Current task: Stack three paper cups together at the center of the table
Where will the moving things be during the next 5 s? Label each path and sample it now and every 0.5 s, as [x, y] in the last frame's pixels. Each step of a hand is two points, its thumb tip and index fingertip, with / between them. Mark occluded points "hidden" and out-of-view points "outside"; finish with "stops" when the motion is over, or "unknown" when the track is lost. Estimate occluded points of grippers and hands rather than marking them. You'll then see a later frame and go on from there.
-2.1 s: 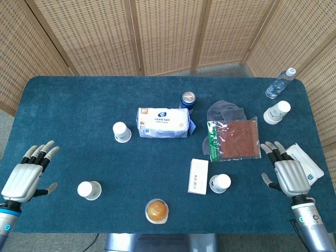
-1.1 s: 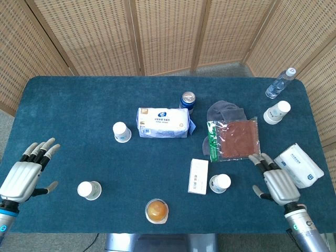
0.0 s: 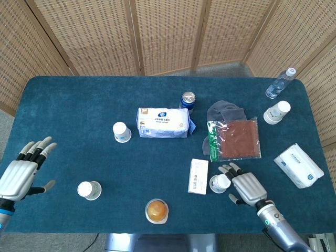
white paper cup: [220, 183] [220, 183] [224, 184] [222, 177] [206, 175] [190, 175] [182, 177] [176, 177] [173, 179] [170, 181] [170, 181]
left robot hand: [54, 182]/[56, 144] [51, 182]/[52, 144] [52, 181]/[53, 144] [55, 181]/[56, 144] [56, 181]/[58, 144] [56, 181]/[58, 143] [55, 180]/[57, 143] [56, 180]/[57, 143] [54, 180]/[56, 143] [53, 181]/[55, 144] [57, 187]/[62, 150]
right robot hand: [230, 195]/[219, 168] [226, 194]/[216, 173] [229, 191]/[222, 174] [228, 185]/[221, 167] [212, 182]/[204, 165] [197, 182]/[188, 165] [188, 183]/[178, 166] [181, 185]/[171, 168] [178, 186]/[167, 168] [179, 186]/[166, 166] [188, 181]/[175, 157]

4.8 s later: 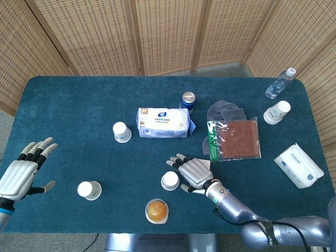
white paper cup: [89, 190] [89, 190] [89, 190] [89, 190] [89, 190] [89, 190] [90, 190] [96, 182] [110, 177] [132, 176] [148, 176]
left robot hand: [54, 182]/[57, 145] [62, 194]/[69, 157] [77, 201]/[88, 167] [85, 207]/[97, 175] [90, 205]/[100, 176] [88, 203]/[97, 180] [89, 198]/[95, 183] [94, 190]/[100, 175] [108, 185]/[114, 170] [128, 183]/[136, 169] [144, 183]/[153, 170]
right robot hand: [182, 186]/[167, 162] [198, 174]/[186, 149] [216, 166]/[207, 140] [224, 166]/[216, 140] [226, 167]/[218, 141] [226, 167]/[219, 141] [227, 167]/[220, 141] [231, 166]/[224, 140] [235, 167]/[229, 140] [240, 167]/[234, 141] [245, 166]/[239, 139]

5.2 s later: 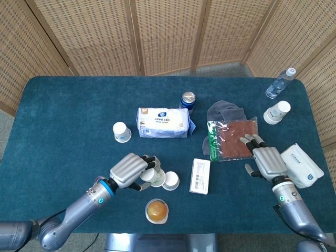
white paper cup: [153, 176] [163, 176] [170, 178] stops
left robot hand: [150, 183]/[158, 170] [159, 183]/[167, 170] [167, 184]/[176, 172] [165, 187]/[179, 170] [139, 175]/[154, 149] [105, 166]/[115, 136] [96, 156]/[104, 126] [107, 149]/[116, 122] [116, 146]/[125, 119] [120, 144]/[127, 124] [120, 144]/[126, 129]
right robot hand: [246, 165]/[241, 139] [250, 165]/[245, 138] [254, 164]/[249, 137] [256, 164]/[251, 137] [257, 163]/[252, 136] [258, 163]/[254, 136] [258, 163]/[254, 136] [261, 163]/[258, 136] [266, 163]/[264, 135] [270, 162]/[268, 135] [271, 162]/[270, 134]

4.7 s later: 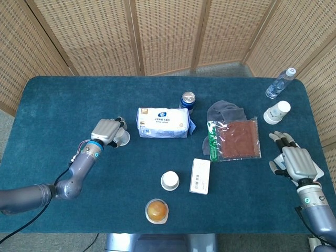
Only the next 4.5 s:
white paper cup: [121, 136] [122, 139] [129, 146] [148, 160] [165, 174] [169, 179] stops
left robot hand: [120, 143]/[125, 128] [120, 145]/[127, 130] [126, 153]/[134, 137] [144, 168]/[154, 152] [161, 180]/[173, 167] [165, 184]/[177, 171] [155, 181]/[171, 160] [122, 174]/[137, 145] [79, 174]/[85, 141] [54, 180]/[54, 145]
right robot hand: [271, 162]/[270, 134] [271, 161]/[270, 134] [269, 161]/[268, 134] [269, 162]/[268, 135] [273, 163]/[272, 136] [275, 164]/[274, 137] [275, 163]/[275, 136] [272, 162]/[271, 134] [273, 164]/[272, 136] [278, 169]/[278, 140]

